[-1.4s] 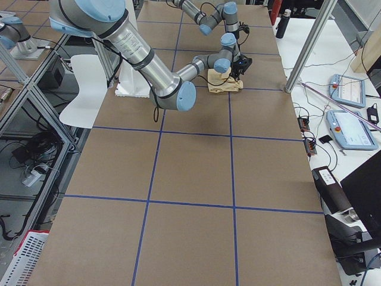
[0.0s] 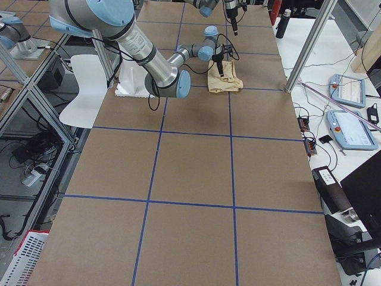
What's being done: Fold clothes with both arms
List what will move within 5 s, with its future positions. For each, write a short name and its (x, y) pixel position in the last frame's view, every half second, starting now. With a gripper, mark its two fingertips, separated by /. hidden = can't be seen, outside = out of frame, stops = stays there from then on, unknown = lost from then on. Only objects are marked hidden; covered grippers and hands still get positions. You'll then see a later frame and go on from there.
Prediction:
robot's left gripper: (235, 31)/(236, 36) (233, 29)/(235, 34) (233, 29)/(234, 33) (233, 36)/(235, 40) (228, 52)/(229, 56) (227, 66)/(228, 70) (224, 72)/(224, 72) (220, 75)/(220, 75) (220, 77)/(220, 77) (226, 79)/(226, 79) (234, 74)/(234, 74)
robot's right gripper: (221, 68)/(222, 76) (229, 72)/(230, 80) (246, 70)/(247, 78) (253, 66)/(254, 75) (255, 72)/(257, 82) (256, 74)/(258, 84) stops

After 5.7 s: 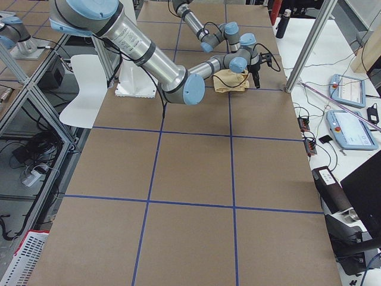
robot's left gripper: (244, 75)/(244, 75) (254, 68)/(254, 68) (258, 60)/(258, 60) (250, 46)/(250, 48) (245, 25)/(242, 31) (243, 9)/(240, 16) (237, 7)/(233, 14) (232, 1)/(228, 7) outside outside outside
robot's right gripper: (257, 78)/(258, 88) (257, 78)/(258, 88) (256, 85)/(257, 96) (248, 95)/(249, 106) (245, 104)/(244, 116) (237, 116)/(235, 129) (234, 135)/(233, 149) (221, 161)/(222, 179) (203, 179)/(201, 200) (195, 182)/(193, 203) (193, 185)/(190, 206)

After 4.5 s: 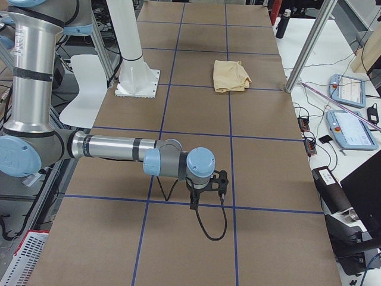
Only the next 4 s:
robot's right gripper: (195, 182)/(193, 203) (193, 184)/(191, 206) (192, 188)/(189, 209) (197, 181)/(193, 202) (197, 182)/(193, 202) (197, 183)/(192, 204) (197, 184)/(192, 205) (196, 187)/(191, 207) (200, 192)/(197, 213)

